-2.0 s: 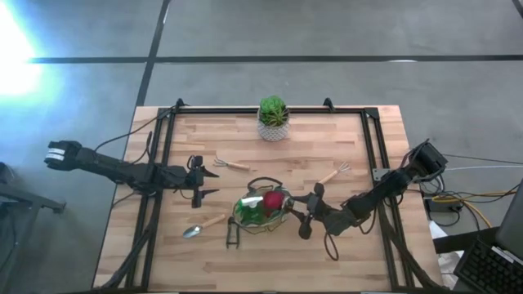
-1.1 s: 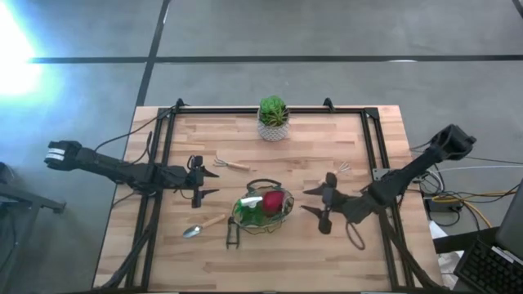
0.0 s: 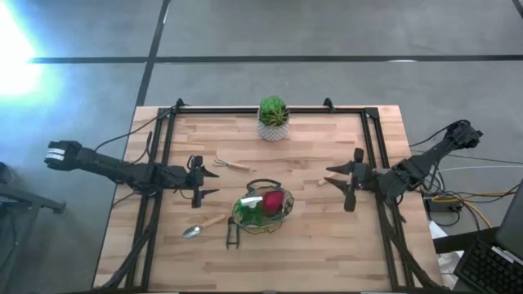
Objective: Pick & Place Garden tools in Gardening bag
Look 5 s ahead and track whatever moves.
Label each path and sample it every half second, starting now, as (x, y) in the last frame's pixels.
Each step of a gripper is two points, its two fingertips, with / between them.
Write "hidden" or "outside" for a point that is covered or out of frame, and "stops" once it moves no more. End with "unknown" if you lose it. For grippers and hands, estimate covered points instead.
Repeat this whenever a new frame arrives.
robot's left gripper: (219, 177)/(219, 189) (220, 176)/(220, 189) (224, 173)/(225, 184) (224, 174)/(223, 184) (223, 199)/(219, 210) (222, 223)/(220, 237) (226, 232)/(231, 239) (222, 228)/(231, 234) (221, 228)/(231, 234) (225, 228)/(235, 233) (225, 229)/(236, 234)
robot's right gripper: (324, 178)/(326, 170) (331, 169)/(331, 169) (332, 170)/(332, 170) stops

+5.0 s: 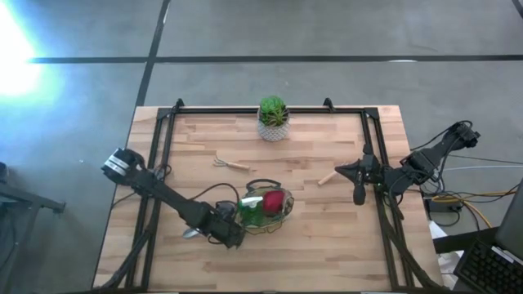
black pruning shears: (233, 232) (233, 232) hidden hidden hidden hidden hidden hidden hidden (216, 208) (223, 197)
robot's left gripper: (225, 229)/(236, 234) (219, 228)/(230, 233) (209, 226)/(220, 232) (212, 226)/(222, 233) (217, 226)/(226, 233) (218, 228)/(219, 229) (216, 231)/(217, 232) (209, 230)/(210, 231) (206, 219)/(207, 220) (215, 204)/(215, 206) (219, 189)/(220, 191)
robot's right gripper: (335, 169)/(335, 169) (336, 169)/(336, 169) (336, 169)/(336, 169) (336, 169)/(336, 169) (336, 169)/(336, 169) (336, 169)/(336, 169) (336, 169)/(336, 169) (336, 169)/(336, 169) (336, 169)/(336, 169) (333, 171)/(333, 171) (324, 169)/(324, 169)

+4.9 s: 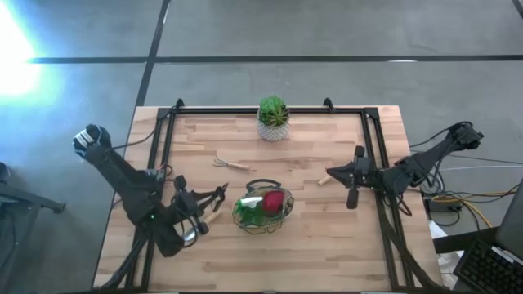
black pruning shears: (219, 198) (237, 194) (247, 179) (253, 172) (253, 172) (253, 174) (253, 177) (253, 180) (254, 180) (256, 183) (264, 198)
robot's left gripper: (217, 192)/(218, 194) (241, 186)/(241, 188) (250, 172)/(250, 174) (254, 163)/(255, 165) (254, 164)/(255, 166) (256, 170)/(256, 171) (256, 171)/(256, 173) (256, 171)/(256, 173) (256, 172)/(257, 174) (256, 171)/(257, 177) (255, 169)/(256, 185)
robot's right gripper: (326, 171)/(326, 171) (309, 173)/(309, 173) (286, 168)/(286, 166) (269, 163)/(275, 151) (256, 172)/(264, 156) (256, 196)/(258, 181) (254, 191)/(256, 177) (252, 190)/(254, 176) (251, 183)/(252, 179) (254, 182)/(254, 181) (265, 208)/(265, 207)

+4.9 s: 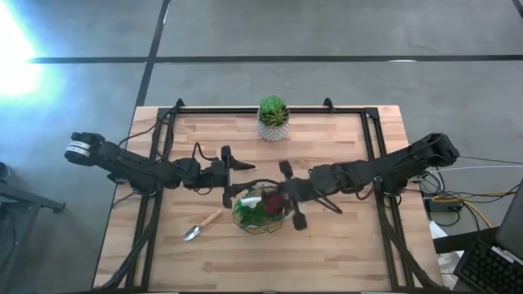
robot's left gripper: (255, 167)/(256, 183) (256, 173)/(254, 189) (261, 174)/(260, 190) (264, 180)/(262, 196) (264, 181)/(261, 198) (264, 181)/(261, 197) (264, 181)/(262, 194) (264, 180)/(263, 193) (264, 181)/(263, 193) (264, 180)/(263, 193) (263, 187)/(263, 189)

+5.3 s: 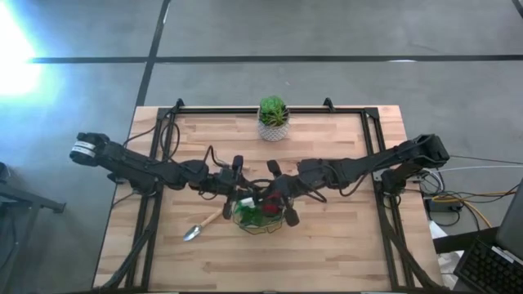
black pruning shears: (256, 198) (257, 196) (254, 197) (246, 192) (236, 201) (225, 214) (225, 219) (232, 215) (235, 208) (237, 205) (240, 208)
robot's left gripper: (263, 187)/(263, 190) (264, 186)/(263, 188) (262, 186)/(261, 189) (252, 180)/(252, 182) (236, 191)/(236, 194) (229, 203)/(229, 206) (227, 207)/(227, 209) (235, 205)/(235, 207) (238, 200)/(238, 202) (238, 197)/(238, 199) (242, 200)/(242, 202)
robot's right gripper: (254, 205)/(254, 205) (259, 205)/(257, 195) (283, 198)/(282, 188) (301, 180)/(302, 174) (313, 172)/(314, 167) stops

